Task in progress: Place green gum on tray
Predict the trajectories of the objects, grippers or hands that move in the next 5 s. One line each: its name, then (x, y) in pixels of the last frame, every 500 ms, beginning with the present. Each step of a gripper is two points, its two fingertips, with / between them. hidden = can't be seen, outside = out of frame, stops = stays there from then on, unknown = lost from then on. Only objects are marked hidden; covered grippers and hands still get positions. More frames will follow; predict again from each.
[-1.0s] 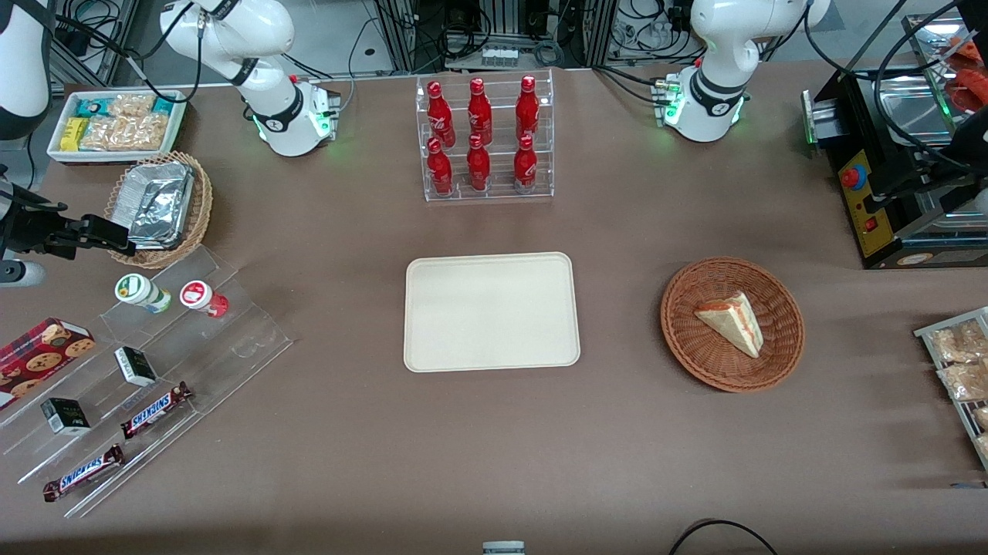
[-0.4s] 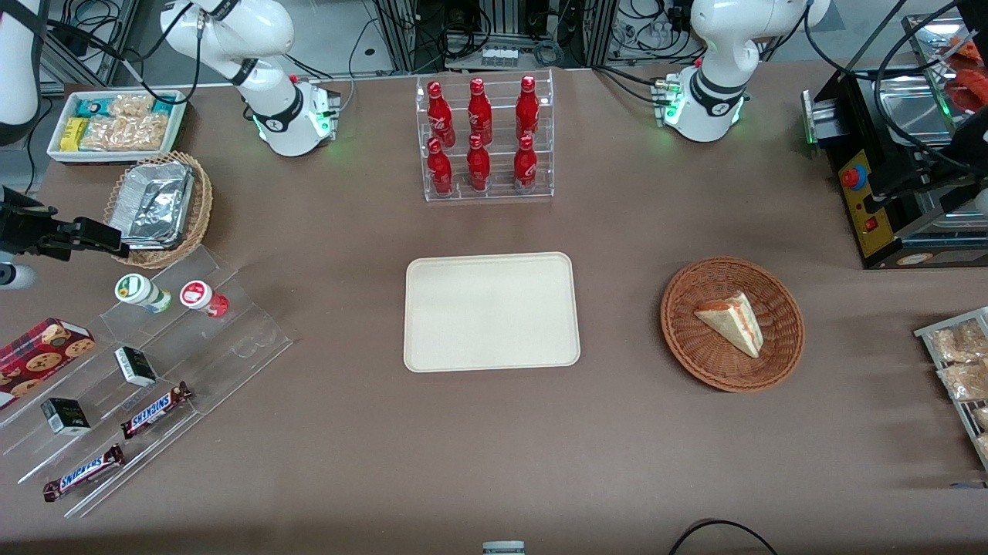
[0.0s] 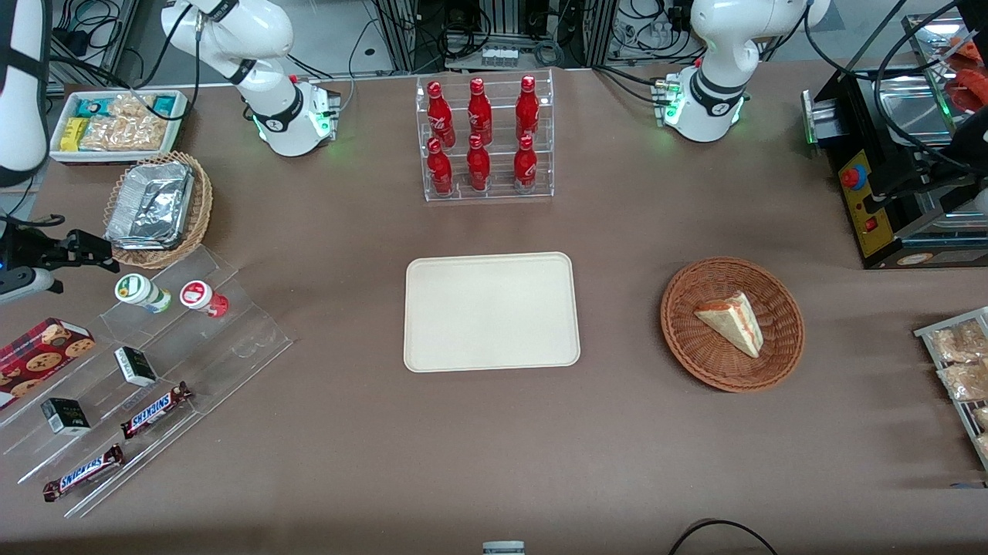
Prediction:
green and white gum bottle: (142, 291) (142, 291) (142, 291) (142, 291) (142, 291) (139, 291) (127, 286) (169, 274) (271, 265) (354, 264) hidden
gripper: (65, 288)/(117, 269) (87, 301)/(134, 277) (103, 302)/(148, 279) (111, 304)/(155, 281) (120, 303)/(155, 286) (124, 303)/(151, 289) (96, 295)/(125, 279) (142, 282)/(174, 267) (247, 264)/(279, 254) (357, 263)/(388, 260) (450, 275)/(477, 277)

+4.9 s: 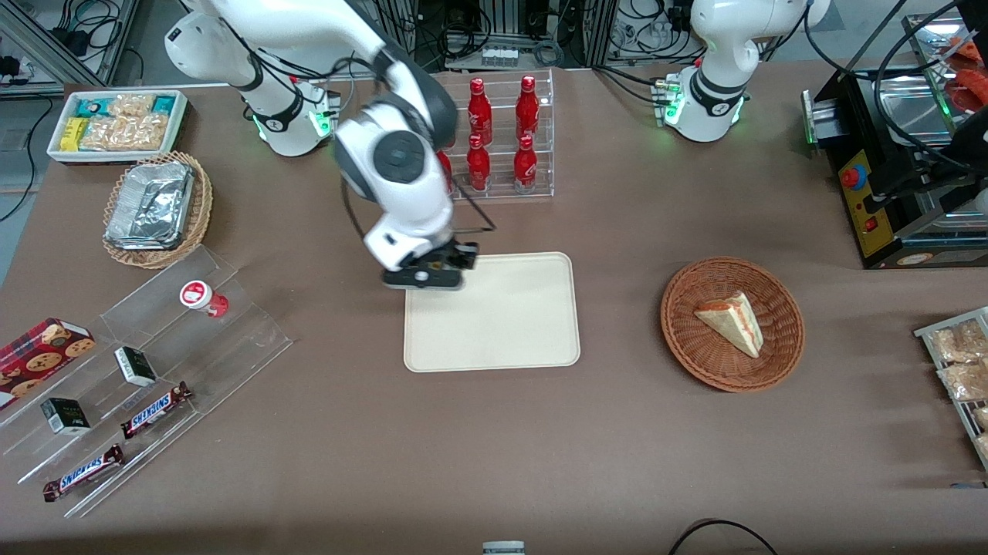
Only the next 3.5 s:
gripper: (433, 271)/(461, 272) (470, 286)/(496, 287) (479, 291)/(504, 293) (475, 295)/(509, 297) (449, 297)/(492, 300) (336, 267)/(386, 269) (181, 261)/(233, 259) (111, 264)/(163, 262)

